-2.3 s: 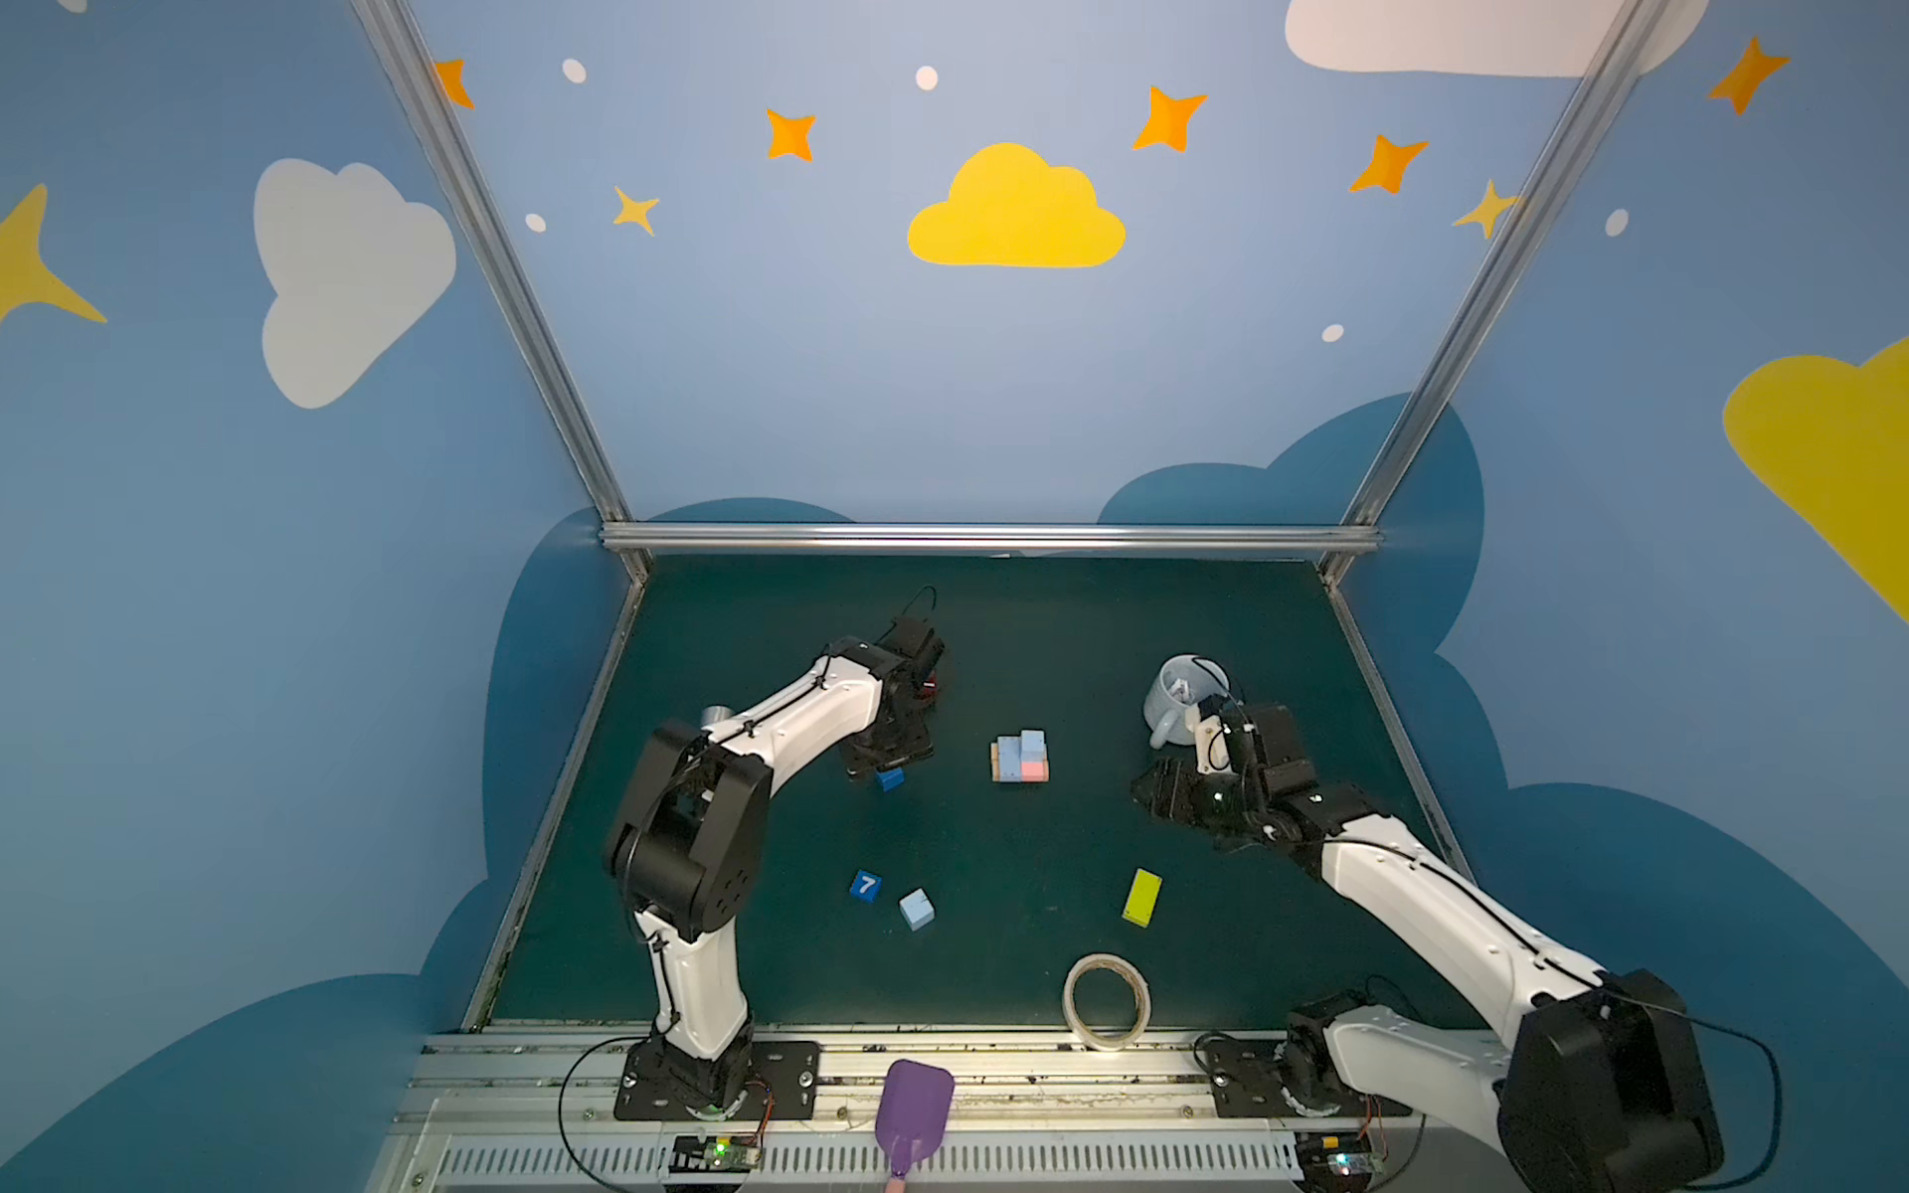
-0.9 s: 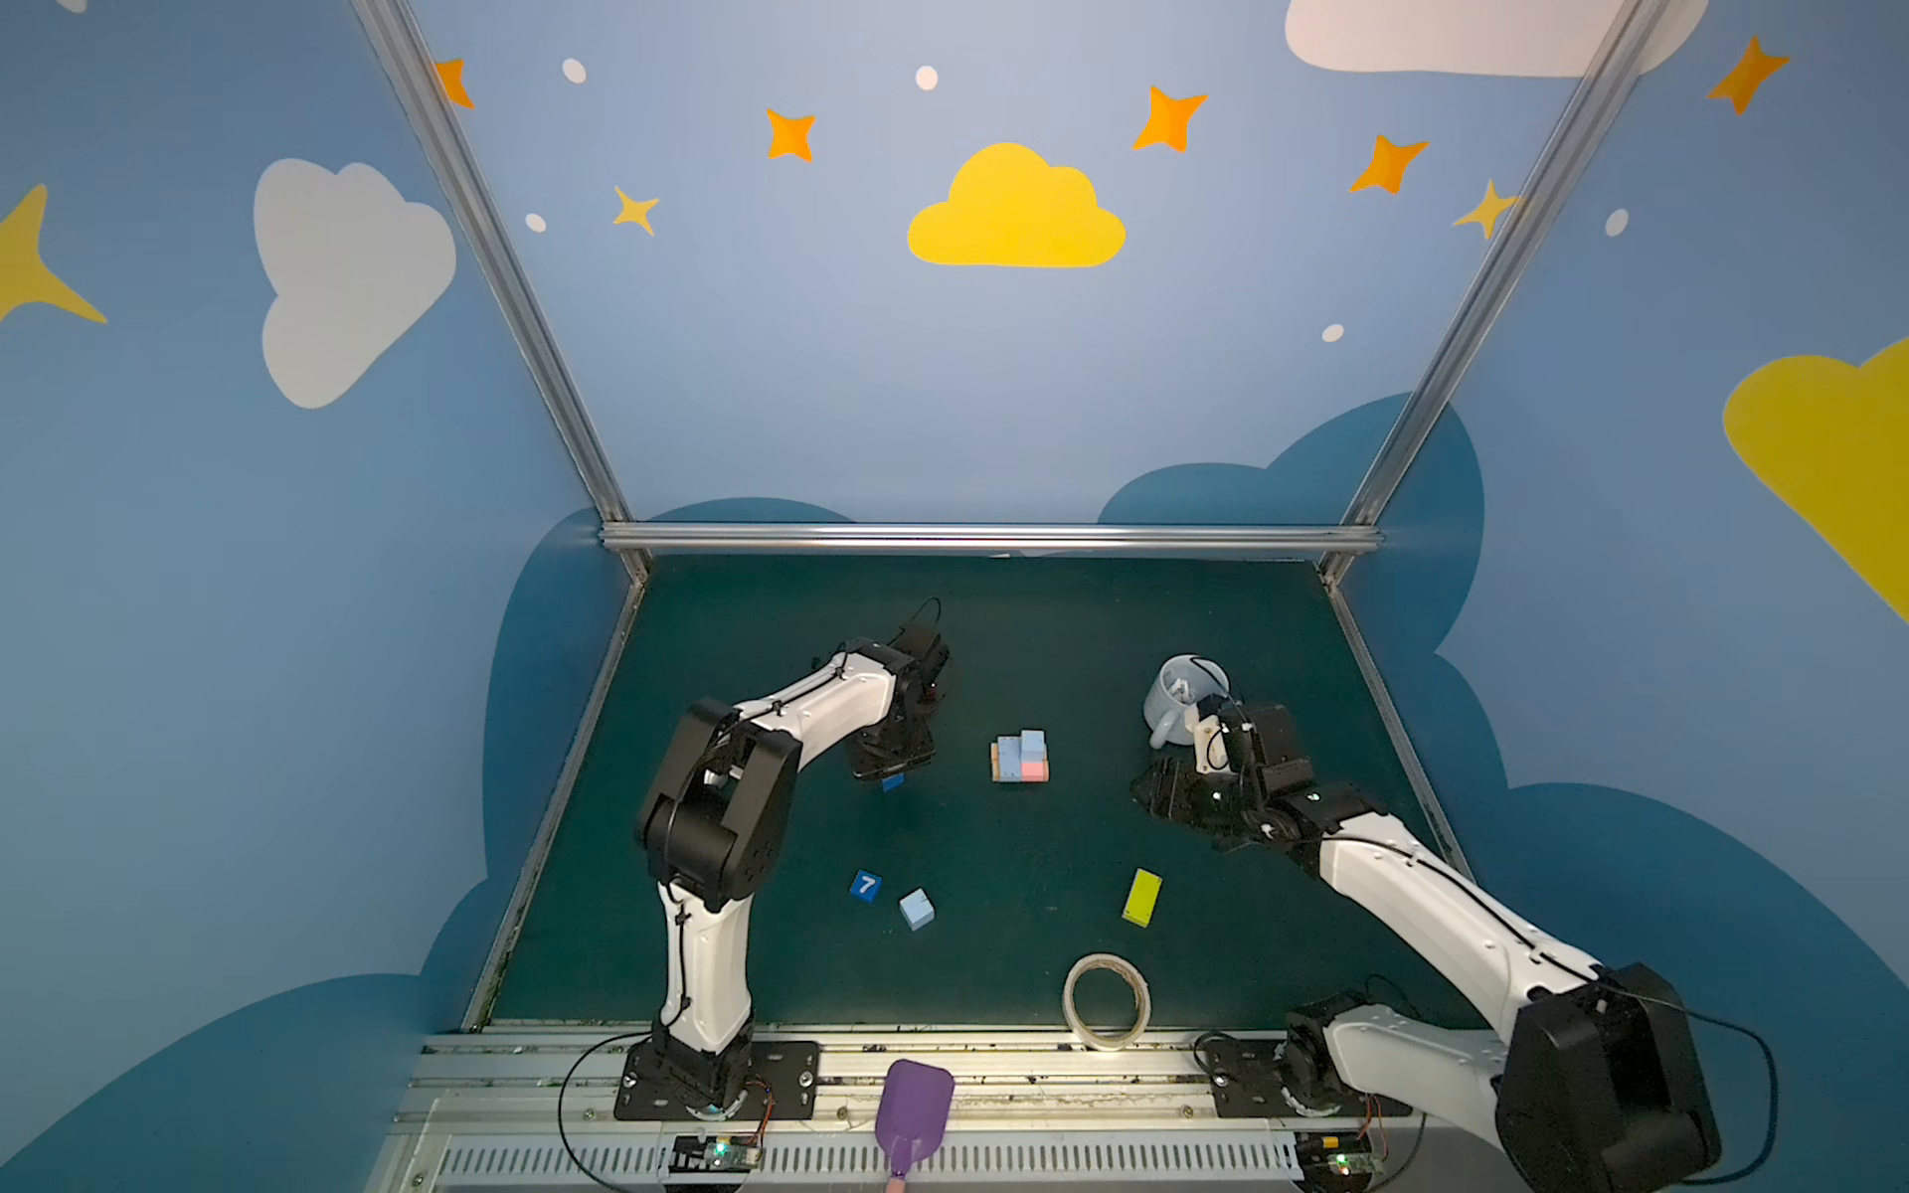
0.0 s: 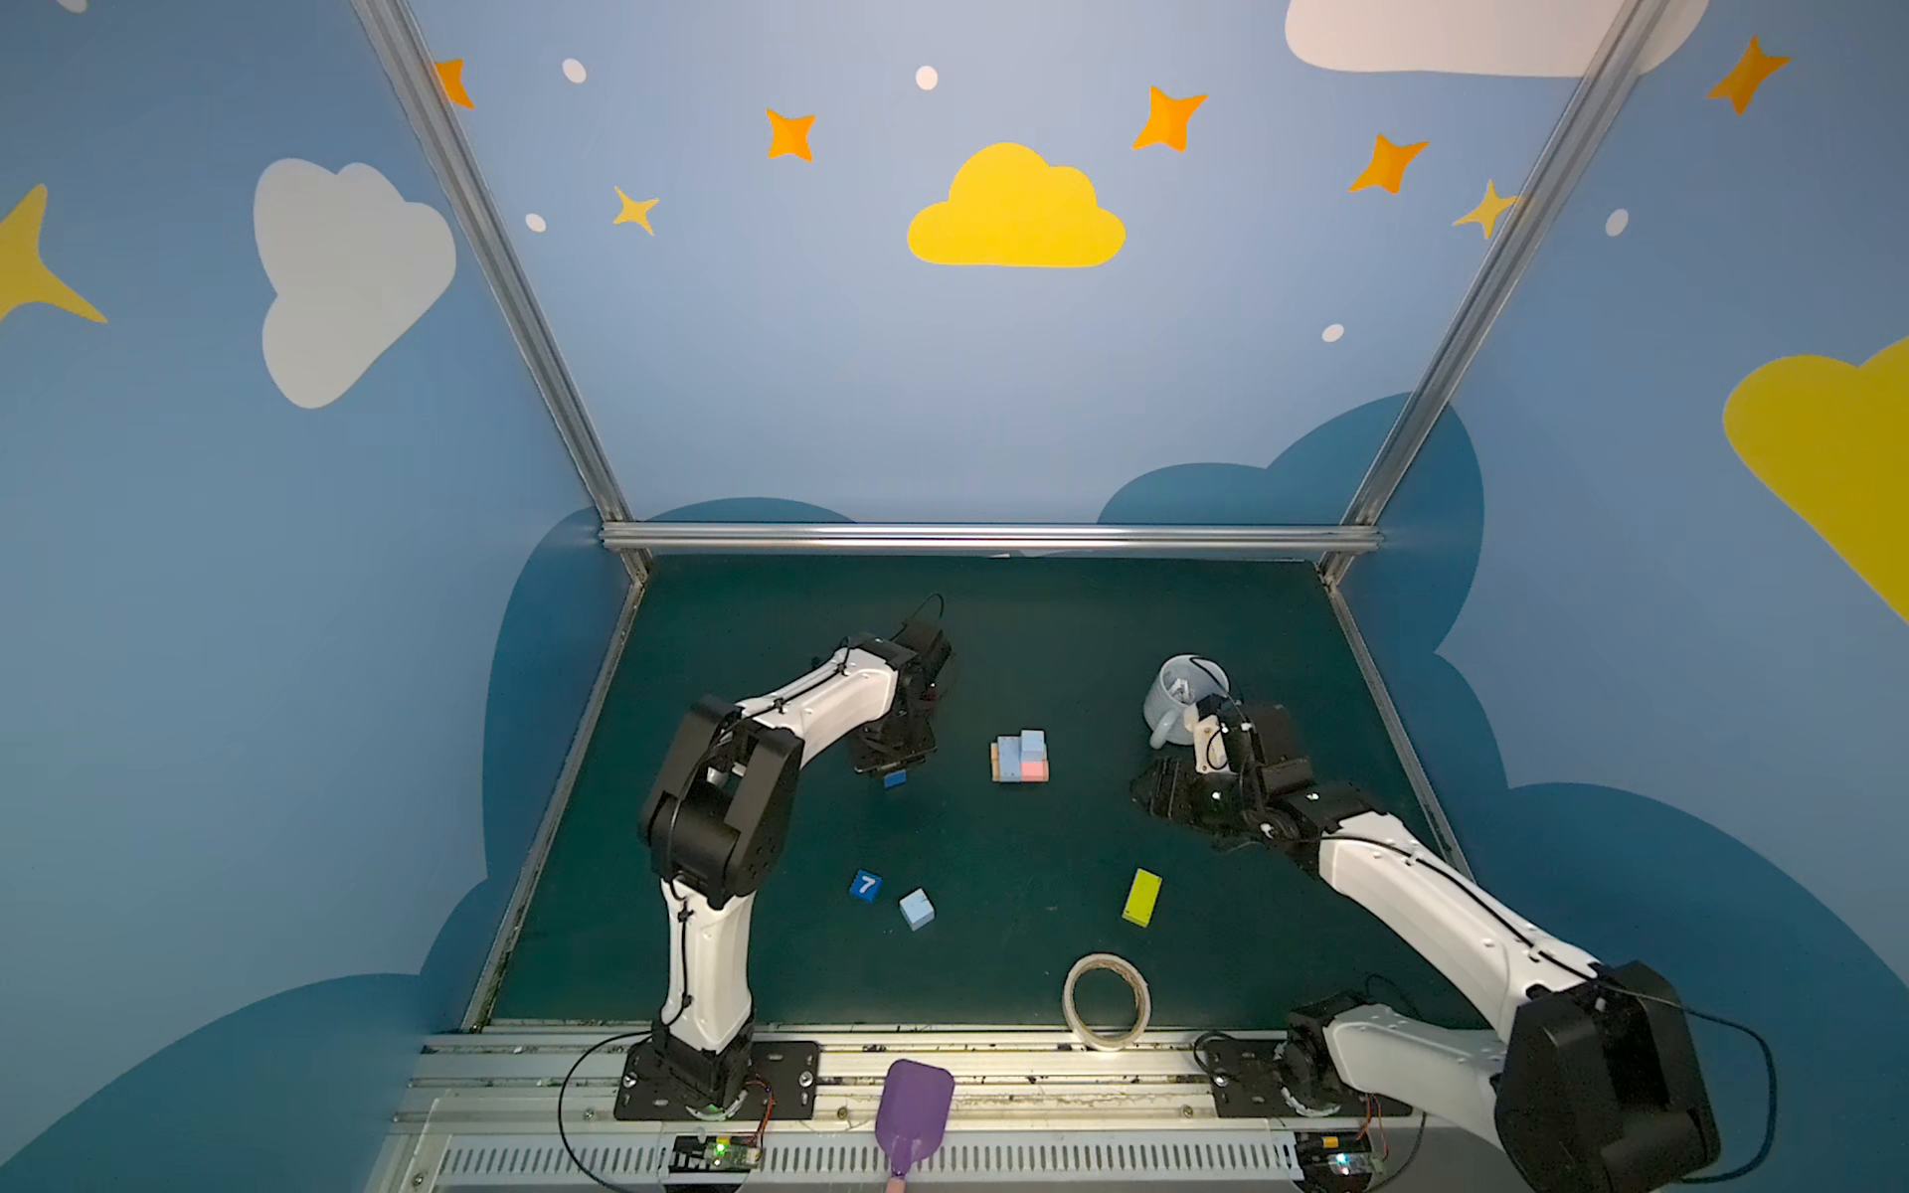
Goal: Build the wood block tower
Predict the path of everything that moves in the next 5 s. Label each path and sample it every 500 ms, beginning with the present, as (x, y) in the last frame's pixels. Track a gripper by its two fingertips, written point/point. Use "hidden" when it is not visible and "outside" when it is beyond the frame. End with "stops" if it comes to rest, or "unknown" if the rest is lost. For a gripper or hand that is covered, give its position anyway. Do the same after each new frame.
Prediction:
dark blue block: (895, 775) (932, 742) (981, 737) (999, 743) stops
left gripper: (880, 775)/(910, 769) (917, 742)/(947, 736) (966, 737)/(996, 731) (984, 743)/(1014, 737) (989, 746)/(1019, 741) (991, 746)/(1021, 743) (992, 747)/(1022, 743) (993, 749)/(1023, 743) (992, 747)/(1025, 743) stops

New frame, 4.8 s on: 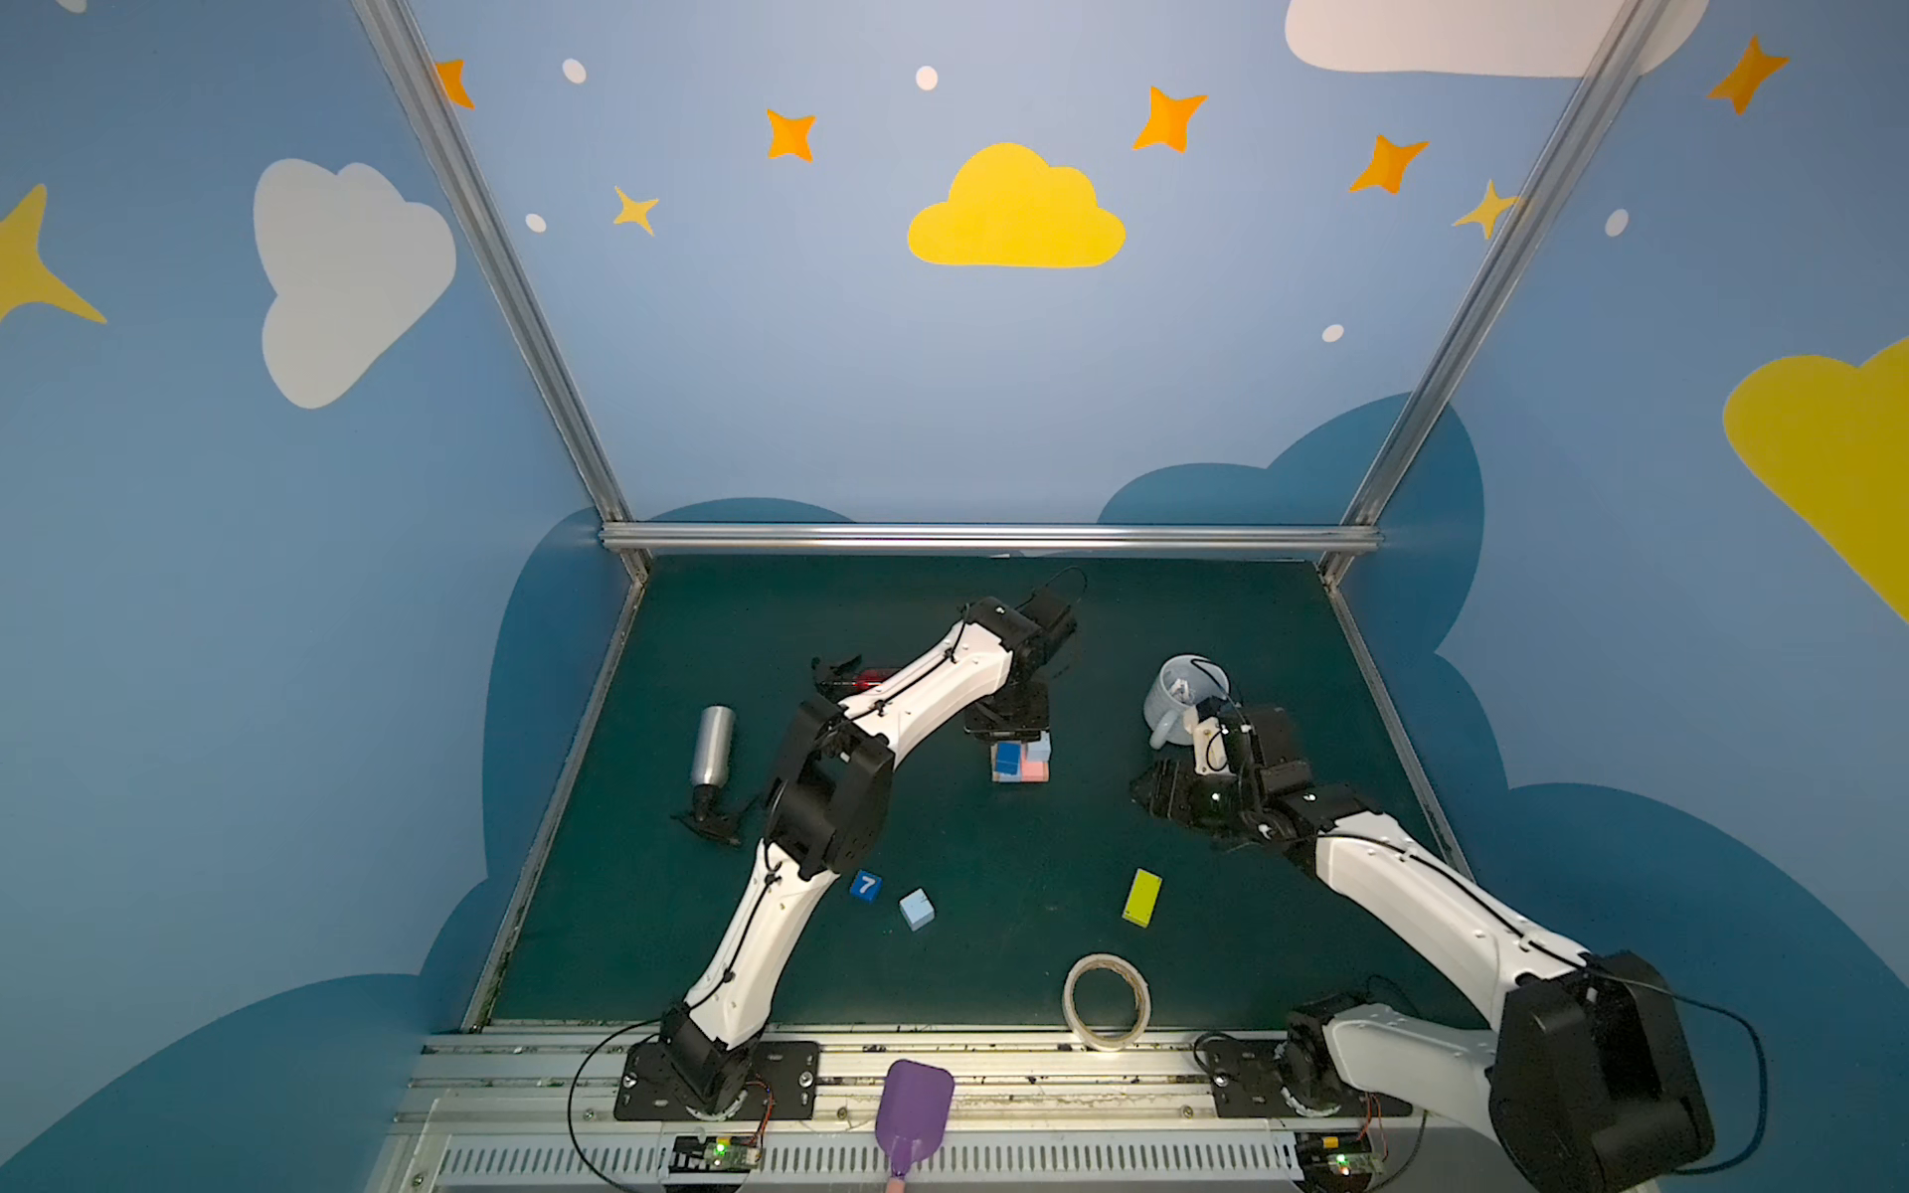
left gripper: (990, 746)/(1029, 740) (980, 718)/(1021, 714) (940, 740)/(975, 733) (958, 799)/(965, 775) (977, 795)/(986, 771) (988, 784)/(997, 762) (998, 777)/(1007, 755) (1005, 775)/(1011, 752) (999, 769)/(1008, 746) stops
right gripper: (1131, 787)/(1142, 808) (1124, 772)/(1138, 793) (1101, 733)/(1116, 752) (1063, 704)/(1078, 719) (1043, 704)/(1058, 719) (1039, 704)/(1054, 719) (1036, 704)/(1051, 719) (1032, 704)/(1047, 719) (1029, 713)/(1044, 728) stops

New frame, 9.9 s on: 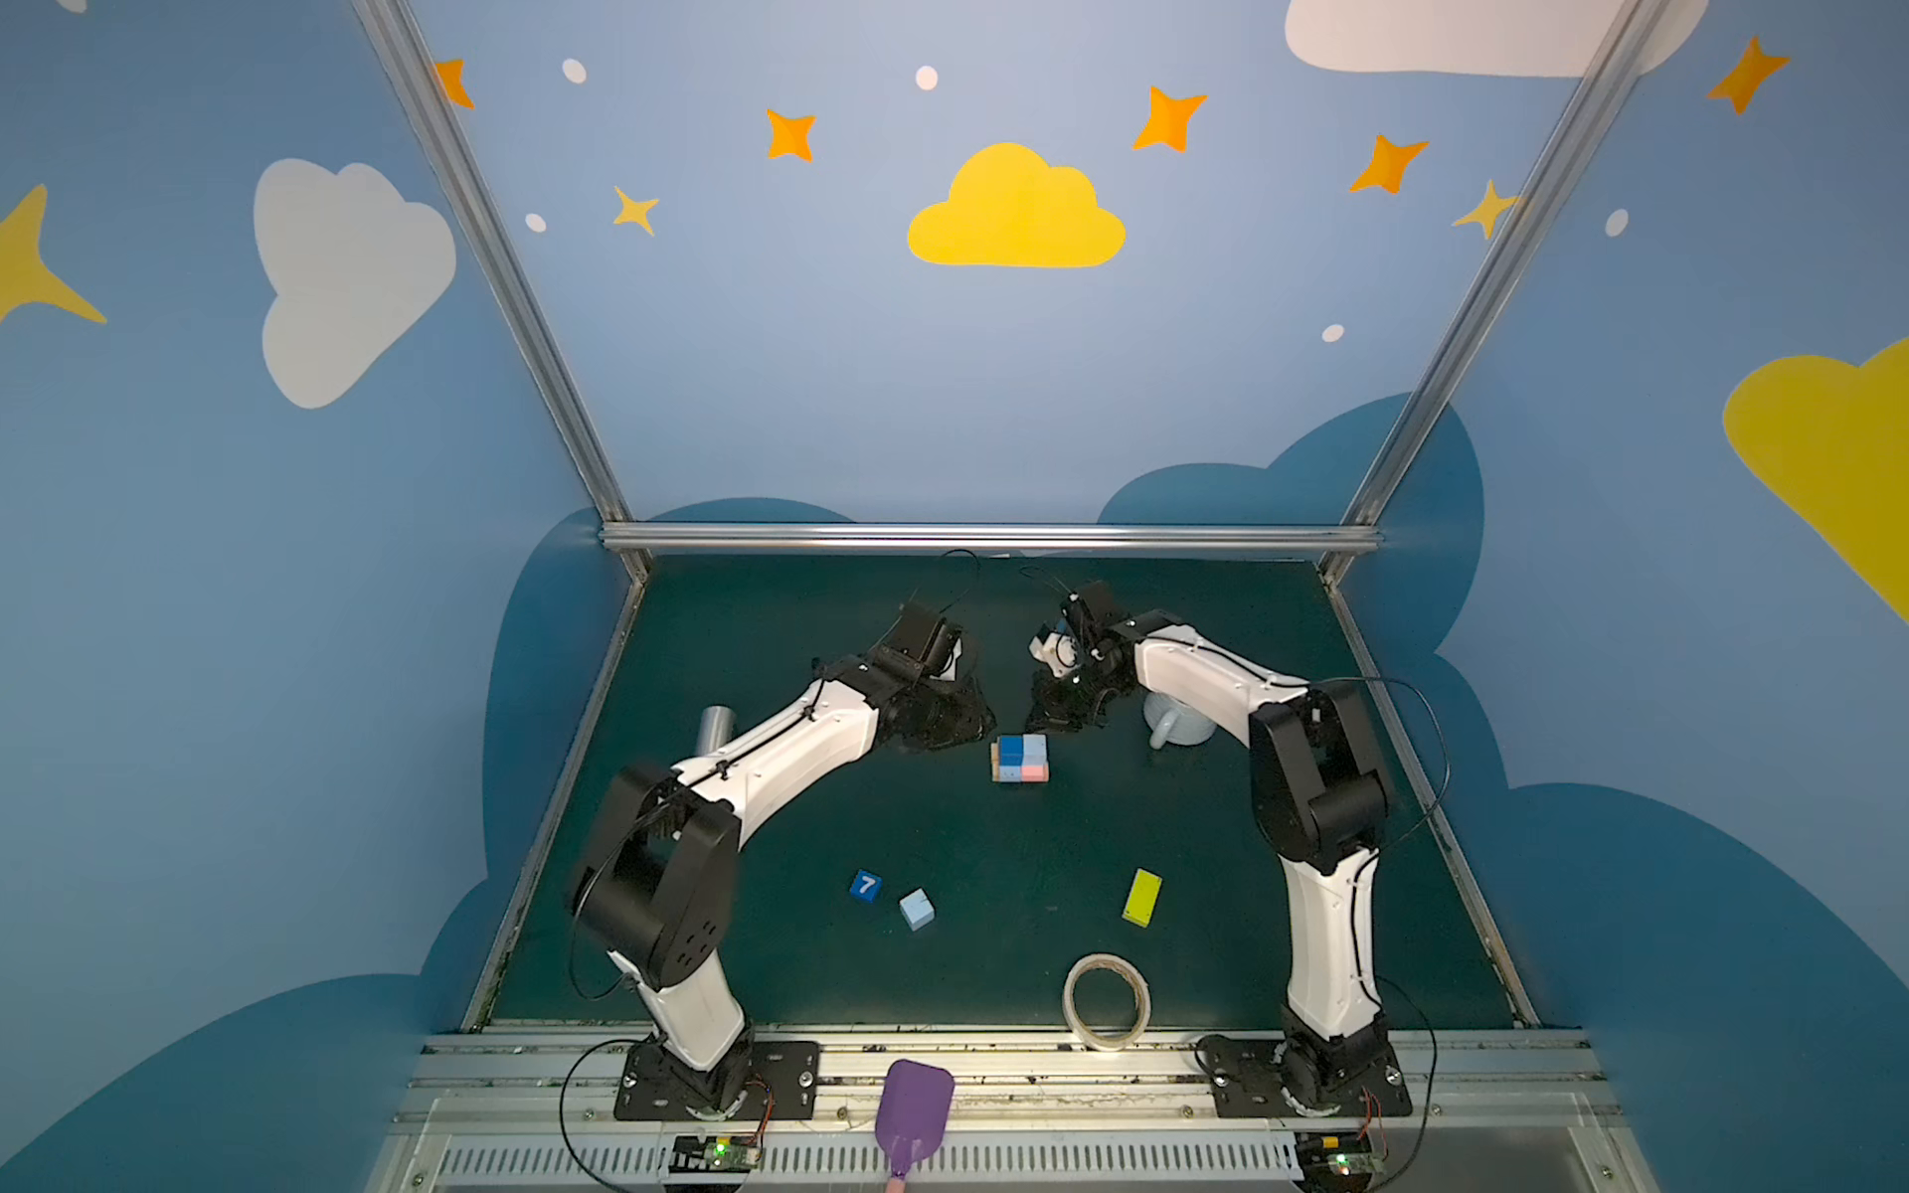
right gripper: (1026, 722)/(1047, 731) (1046, 699)/(1067, 708) (1057, 710)/(1076, 721) (1060, 722)/(1077, 734) (1053, 725)/(1071, 737) (1048, 730)/(1066, 741) (1047, 731)/(1065, 743) (1078, 743)/(1096, 757) (1126, 848)/(1147, 866) (1129, 900)/(1153, 918) (1120, 909)/(1147, 925)

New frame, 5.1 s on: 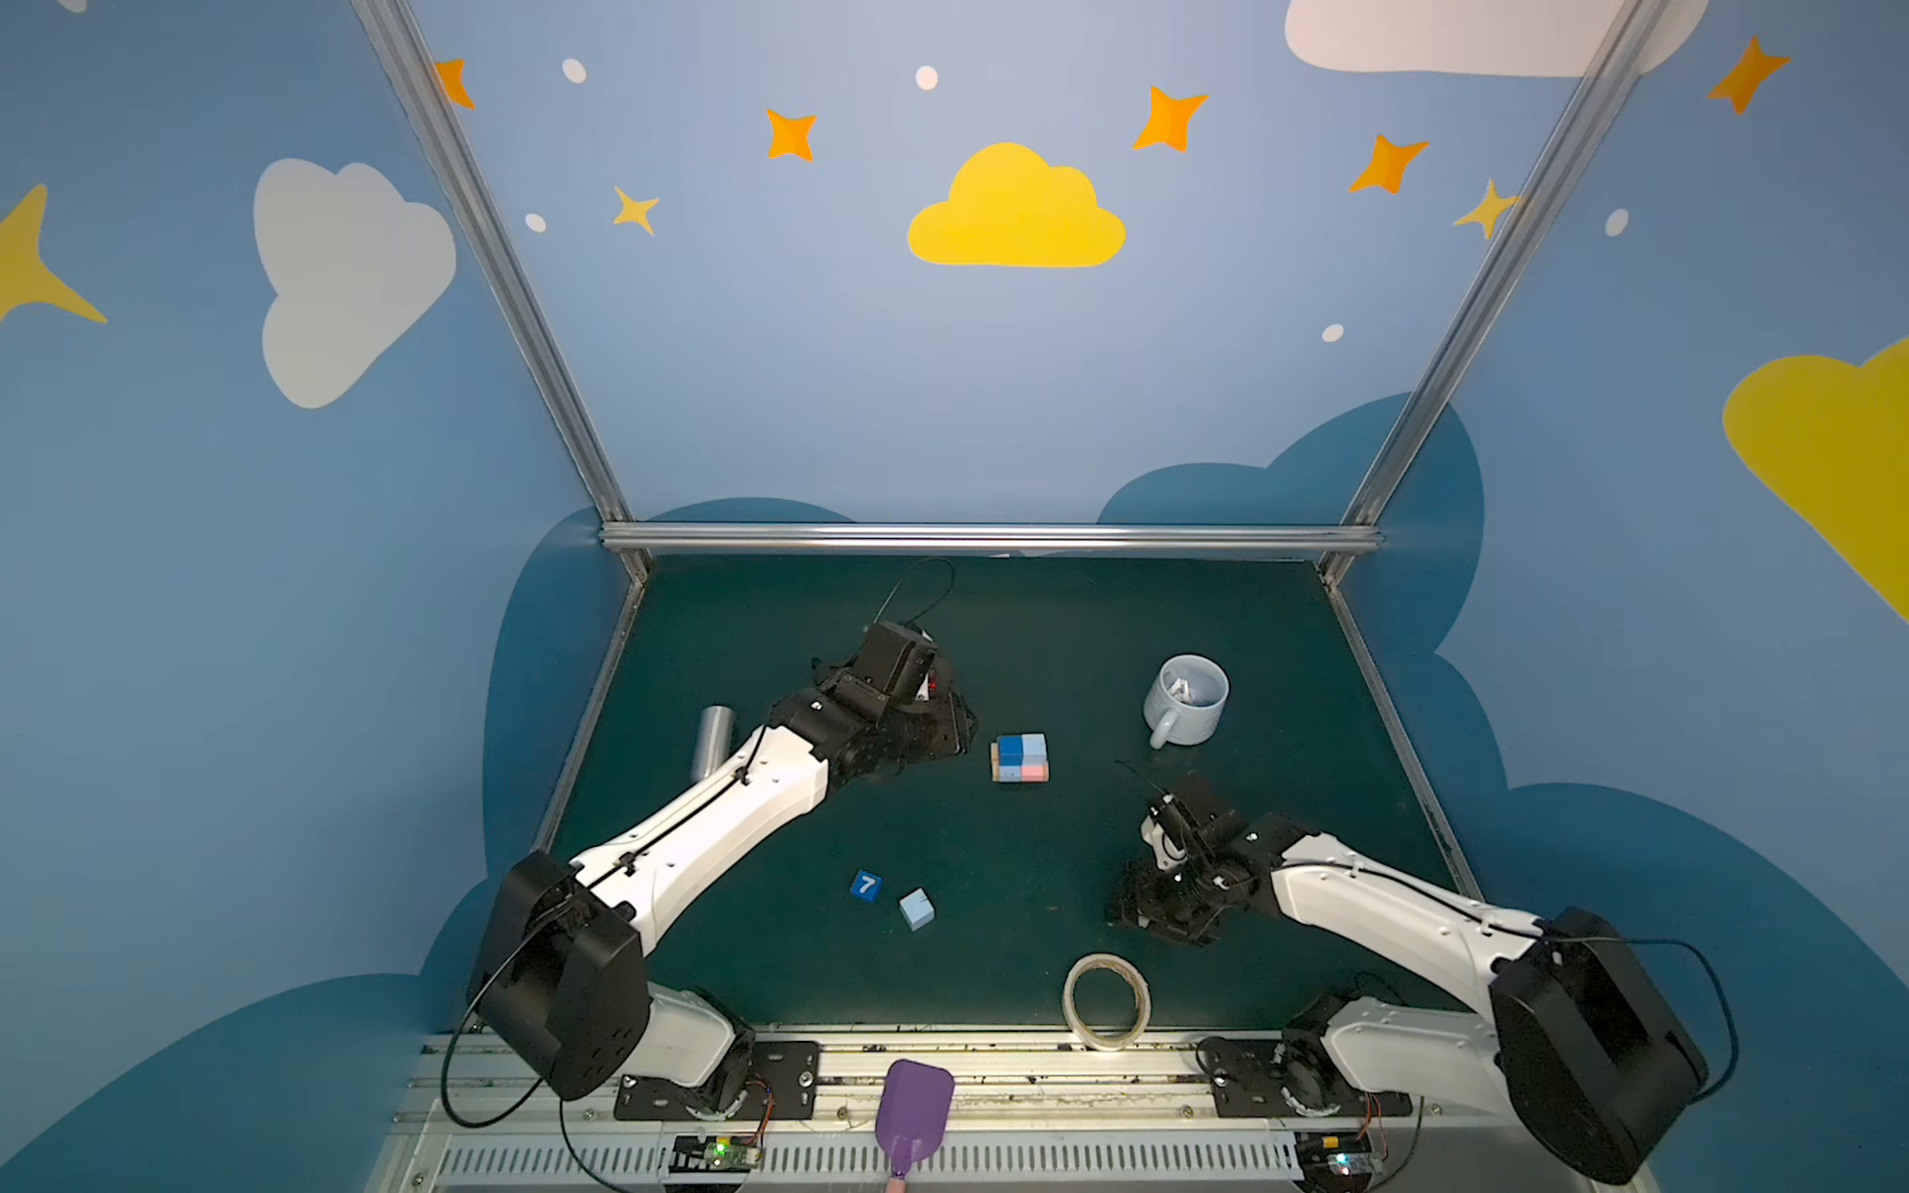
yellow-green flat block: hidden hidden hidden hidden hidden hidden hidden (1113, 883) (1113, 880) (1106, 853) (1076, 779)
left gripper: (960, 752)/(975, 728) (960, 752)/(975, 728) (963, 734)/(978, 710) (937, 737)/(949, 710) (931, 737)/(946, 710) (928, 737)/(940, 710) (925, 734)/(937, 707) stops
right gripper: (1118, 910)/(1145, 925) (1077, 889)/(1104, 904) (1065, 883)/(1092, 898) (1095, 877)/(1113, 904) (1089, 877)/(1104, 901) (1083, 871)/(1101, 895) (1089, 871)/(1107, 895) (1101, 868)/(1110, 895) (1107, 868)/(1110, 892) (1100, 841)/(1103, 864) (1070, 767)/(1073, 787)

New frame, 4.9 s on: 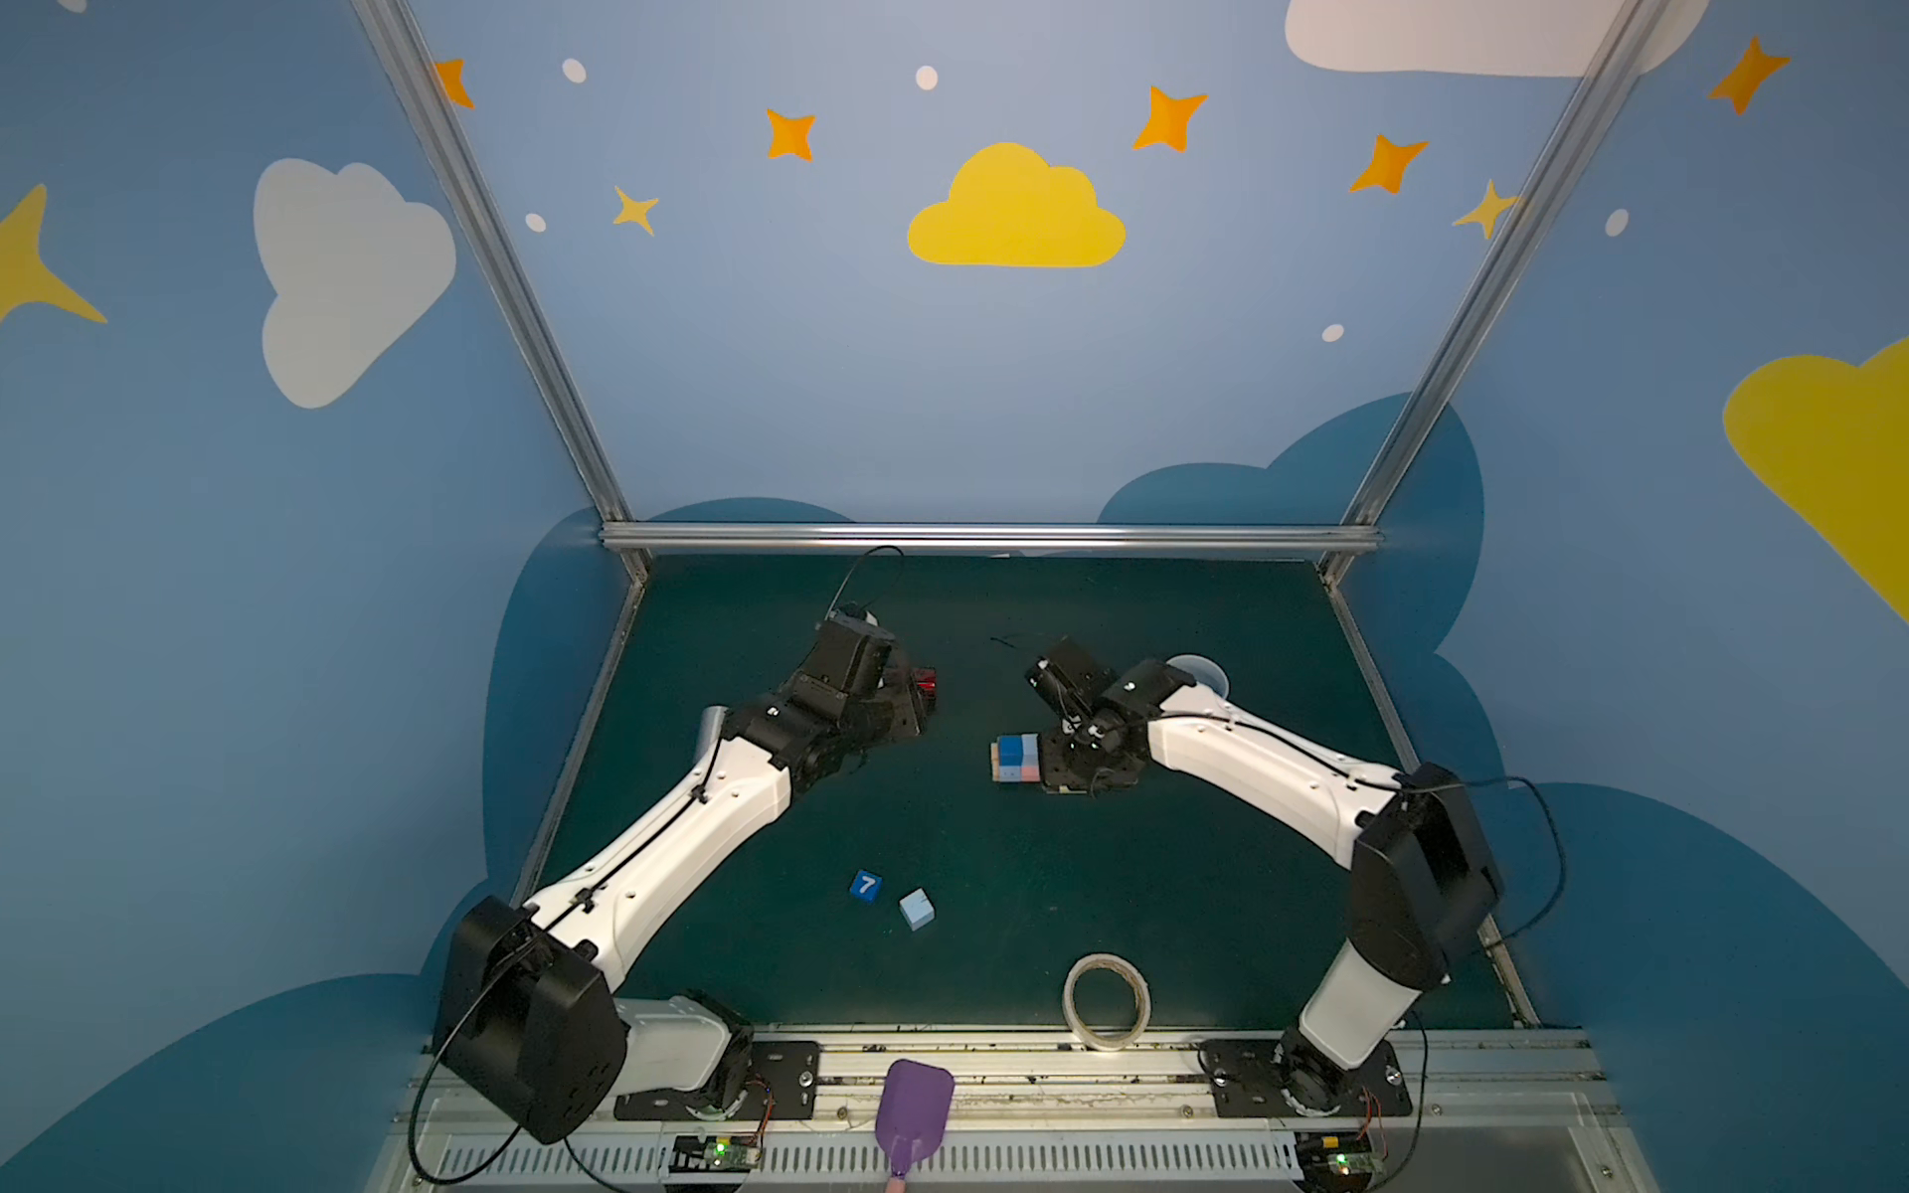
yellow-green flat block: (1080, 781) (1062, 768) (1044, 754) (1029, 743) stops
right gripper: (1074, 769)/(1077, 790) (1056, 755)/(1060, 775) (1038, 740)/(1043, 761) (1023, 728)/(1029, 749) stops

